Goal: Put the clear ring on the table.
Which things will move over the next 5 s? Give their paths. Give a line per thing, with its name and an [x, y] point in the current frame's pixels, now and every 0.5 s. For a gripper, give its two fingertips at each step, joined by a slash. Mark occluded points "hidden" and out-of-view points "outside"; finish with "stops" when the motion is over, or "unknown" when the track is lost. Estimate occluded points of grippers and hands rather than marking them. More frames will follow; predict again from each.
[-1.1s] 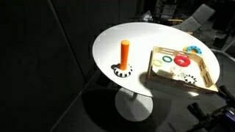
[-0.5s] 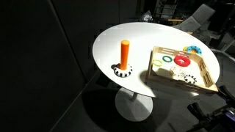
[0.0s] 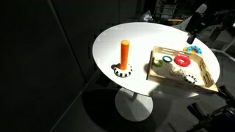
gripper: [212, 40]/[191, 44] [205, 44]/[185, 46] [204, 49]/[185, 50] [196, 58]/[179, 58] [192, 66]/[176, 66] [190, 70]/[175, 70] [190, 70]/[175, 70] [190, 68]/[175, 67] [193, 69]/[177, 68] [194, 71]/[178, 71] [190, 73]/[178, 73]

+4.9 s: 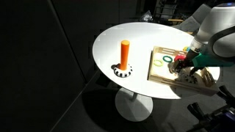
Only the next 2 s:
clear ring: [177, 70] [177, 67] [180, 55] [184, 46] [185, 49]
gripper: [191, 74]/[177, 73] [184, 68]/[180, 68] [187, 56]/[182, 55] [192, 48]/[187, 48] [193, 49]/[187, 48]

